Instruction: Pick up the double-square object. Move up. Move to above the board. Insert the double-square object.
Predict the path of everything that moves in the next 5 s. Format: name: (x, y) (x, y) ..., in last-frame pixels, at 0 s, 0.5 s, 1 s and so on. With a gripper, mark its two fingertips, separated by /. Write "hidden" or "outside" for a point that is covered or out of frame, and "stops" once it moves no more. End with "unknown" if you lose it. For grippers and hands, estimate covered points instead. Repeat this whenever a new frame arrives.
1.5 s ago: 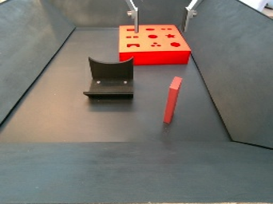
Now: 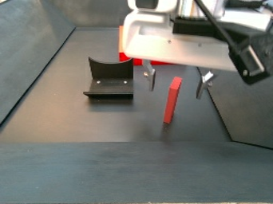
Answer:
red double-square peg: (173, 100) (180, 102) (184, 99) (186, 90) (187, 80) (191, 64) (198, 37) (208, 9) hidden hidden hidden
gripper: (154, 89)/(195, 95) (168, 95)/(192, 99) (174, 97)/(192, 99) (175, 92)/(193, 94) (177, 79)/(196, 82) (180, 58)/(200, 61) (188, 26)/(212, 30) outside outside outside outside

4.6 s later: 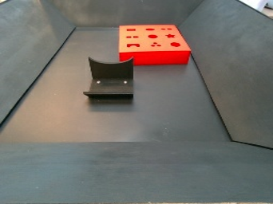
red double-square peg: hidden hidden hidden hidden hidden (138, 1) (139, 3) (138, 7) (135, 11) (132, 15) (132, 23)
gripper: outside outside outside outside outside outside outside outside/(141, 3) (133, 5)/(135, 9) (130, 10)/(131, 14) (132, 16)/(133, 21)

